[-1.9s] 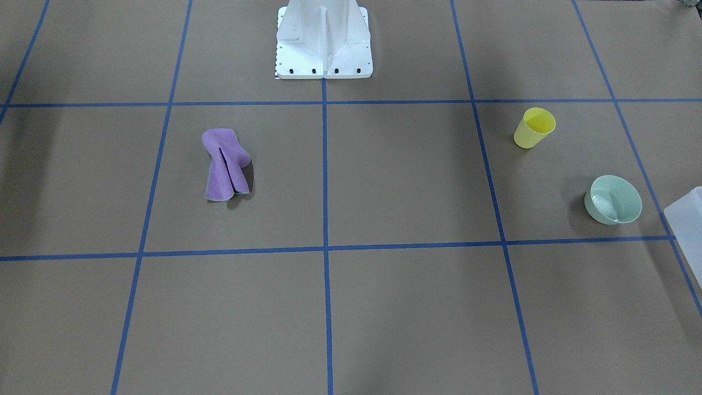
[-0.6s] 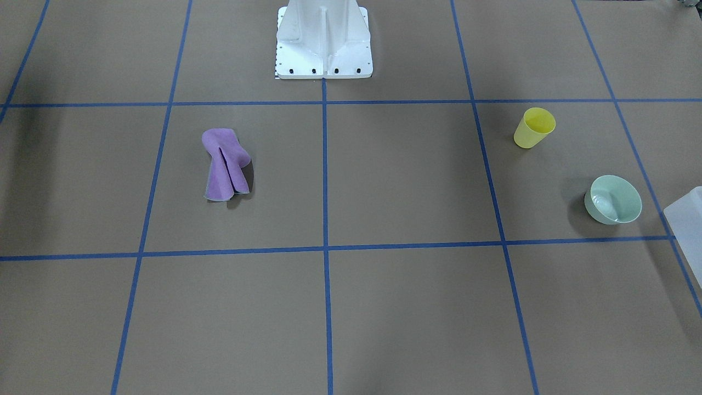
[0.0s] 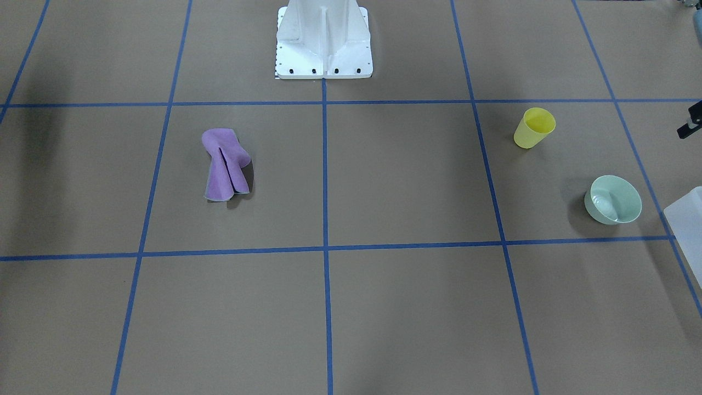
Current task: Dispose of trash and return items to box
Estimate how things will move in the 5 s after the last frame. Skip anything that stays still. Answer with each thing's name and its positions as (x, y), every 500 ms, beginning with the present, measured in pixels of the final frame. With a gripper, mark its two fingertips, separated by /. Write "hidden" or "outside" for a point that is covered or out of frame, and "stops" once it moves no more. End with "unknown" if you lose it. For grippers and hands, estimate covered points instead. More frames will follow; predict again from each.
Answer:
right gripper: (680, 135)/(701, 143) (651, 177)/(687, 184) (632, 200)/(668, 207) (620, 209)/(648, 215) (621, 212)/(635, 216) (626, 212)/(630, 214) outside outside outside outside outside

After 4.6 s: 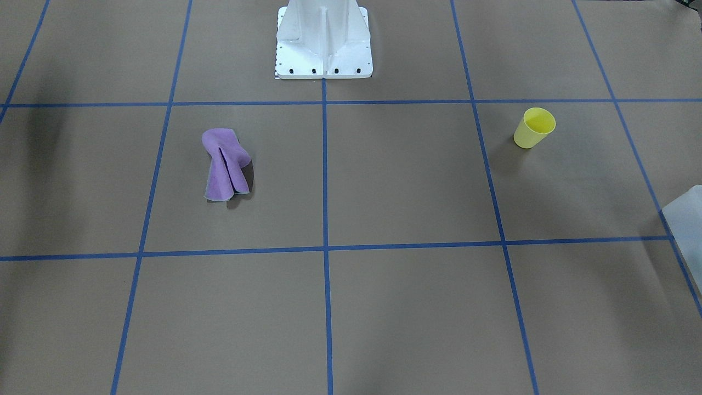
right gripper: outside outside outside (603, 160)/(650, 167) (575, 140)/(617, 152) (550, 124)/(587, 138) (548, 122)/(569, 132) (546, 121)/(552, 125) outside outside outside

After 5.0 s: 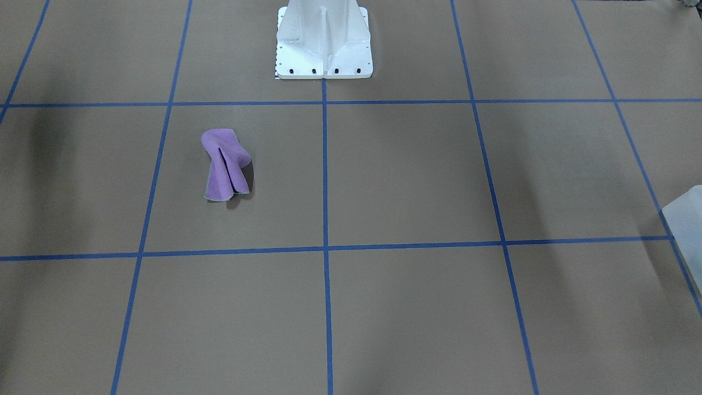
left gripper: outside outside outside outside outside outside (135, 158)/(86, 165) (174, 154)/(131, 160) (213, 149)/(176, 154) (232, 149)/(208, 153) (227, 155)/(222, 156)

